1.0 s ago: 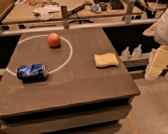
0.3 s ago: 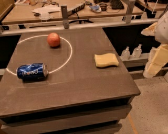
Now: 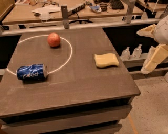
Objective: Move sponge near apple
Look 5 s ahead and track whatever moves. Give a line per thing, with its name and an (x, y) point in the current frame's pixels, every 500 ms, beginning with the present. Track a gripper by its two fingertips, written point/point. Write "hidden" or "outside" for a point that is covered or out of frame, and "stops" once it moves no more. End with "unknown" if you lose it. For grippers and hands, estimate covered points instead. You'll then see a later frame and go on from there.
yellow sponge: (106, 60) (106, 60) (106, 60) (106, 60) (103, 56) (99, 48) (95, 41) (94, 38) (92, 35) (91, 36) (87, 37)
robot gripper: (143, 72)/(137, 33) (136, 70)/(127, 36) (126, 70)/(118, 39) (120, 71)/(114, 42) (113, 65)/(109, 41) (106, 55)/(104, 39) (99, 46)/(99, 37) (96, 43)/(98, 36) (94, 41)/(96, 34) (93, 41)/(95, 35) (88, 43)/(90, 36)

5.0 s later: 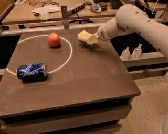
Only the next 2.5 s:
yellow sponge: (87, 37) (79, 38) (73, 39) (69, 39) (70, 41) (71, 42)
robot gripper: (88, 43)/(90, 36) (80, 43)/(82, 37) (74, 43)/(77, 37) (70, 44)/(73, 38) (71, 43)/(76, 36) (72, 42)/(79, 34)

